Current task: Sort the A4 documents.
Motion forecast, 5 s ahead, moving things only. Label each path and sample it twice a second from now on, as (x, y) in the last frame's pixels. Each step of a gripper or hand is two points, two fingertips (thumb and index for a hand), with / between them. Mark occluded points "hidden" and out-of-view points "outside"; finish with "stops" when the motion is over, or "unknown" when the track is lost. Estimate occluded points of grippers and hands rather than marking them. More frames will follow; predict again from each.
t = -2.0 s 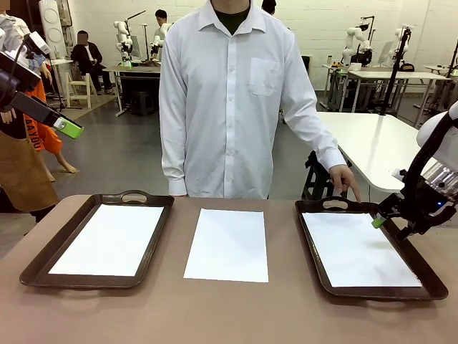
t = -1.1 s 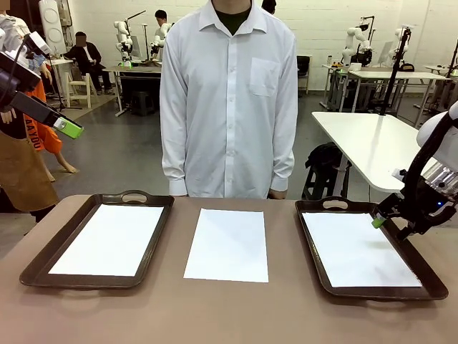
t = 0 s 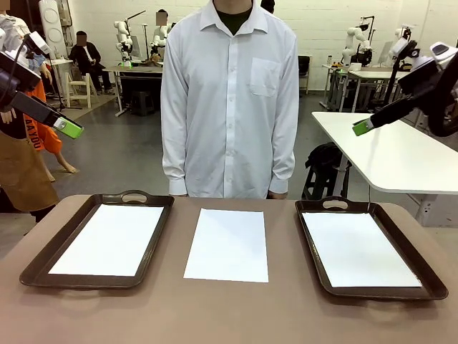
white A4 paper sheet: (229, 244) (229, 244) (229, 244) (229, 244) (229, 244) (229, 244) (237, 225) (245, 176) (244, 175) (243, 175) (239, 181)
hand on the left: (186, 213)/(181, 222) (186, 213)/(181, 222) (186, 213)/(181, 222) (189, 209)/(185, 218) (198, 185)/(195, 191) (202, 209)/(193, 222) (209, 200)/(207, 204) (215, 170)/(219, 176) (218, 164)/(214, 169) (218, 163)/(212, 168) (213, 165)/(207, 169)
hand on the right: (270, 209)/(275, 217) (270, 209)/(275, 217) (270, 209)/(275, 217) (270, 207)/(276, 216) (266, 183)/(273, 188) (263, 204)/(271, 224) (262, 198)/(268, 212) (266, 173)/(275, 179) (270, 170)/(278, 174) (271, 169)/(280, 173) (294, 180)/(307, 186)
robot's right gripper: (363, 131)/(355, 133) (363, 138)/(366, 147) (363, 145)/(367, 155) stops

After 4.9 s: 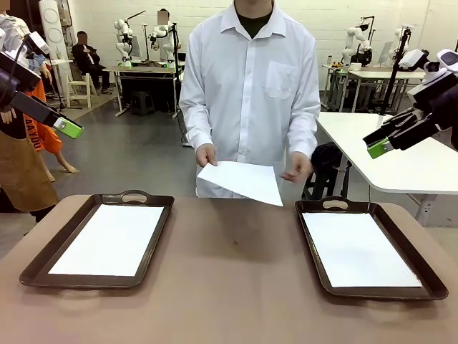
white A4 paper sheet: (243, 181) (223, 183) (219, 183) (216, 182) (214, 181) (214, 180) (214, 179) (215, 178) (216, 178) stops
hand on the left: (215, 165)/(209, 169) (204, 166)/(197, 169) (201, 165)/(194, 169) (198, 165)/(191, 168) stops
hand on the right: (281, 176)/(292, 181) (346, 193)/(368, 205) (345, 191)/(366, 202) (343, 190)/(364, 200) stops
robot's right gripper: (366, 144)/(369, 154) (366, 144)/(369, 154) (366, 144)/(369, 154) (366, 144)/(369, 154) (346, 161)/(350, 164) (301, 179)/(304, 162) (278, 192)/(279, 167) (263, 199)/(263, 173) (253, 193)/(251, 168) (244, 191)/(241, 166) (240, 184)/(239, 161)

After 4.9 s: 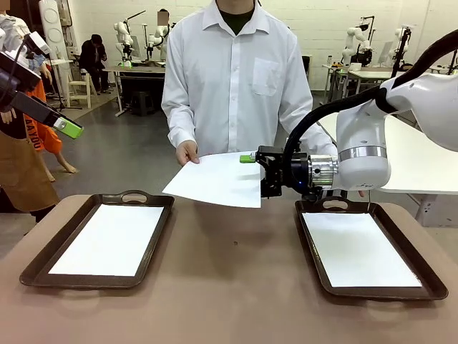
white A4 paper sheet: (218, 179) (219, 180) (219, 180) (219, 180) (225, 187) (235, 196) (243, 198) (251, 200) (265, 202) (305, 219) (339, 234)
hand on the left: (198, 163)/(190, 167) (198, 163)/(191, 167) (198, 163)/(190, 167) (198, 162)/(191, 166) (197, 172)/(192, 177) (193, 188)/(191, 194) (191, 196)/(188, 203) (189, 204)/(185, 212) (188, 210)/(182, 219) stops
robot's right gripper: (241, 186)/(240, 161) (238, 182)/(237, 166) (237, 179)/(237, 171) (245, 178)/(245, 178) (244, 178)/(244, 177) (243, 177)/(243, 177) (244, 178)/(244, 177) (244, 178)/(244, 177) (274, 178)/(274, 178) (337, 195)/(337, 195) (346, 214)/(346, 213)

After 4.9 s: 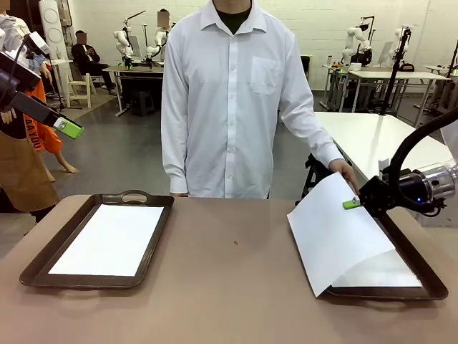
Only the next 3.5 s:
white A4 paper sheet: (337, 232) (349, 239) (356, 245) (357, 246) stops
hand on the right: (341, 186)/(361, 196) (340, 186)/(361, 195) (340, 186)/(361, 196) (340, 187)/(362, 196) (341, 187)/(362, 197) (336, 183)/(353, 193) (305, 186)/(312, 197) (270, 201)/(273, 211)
robot's right gripper: (344, 208)/(344, 208) (364, 227)/(364, 227) (368, 231)/(368, 231) (372, 235)/(367, 228) (387, 237)/(373, 226) (392, 233)/(374, 220) stops

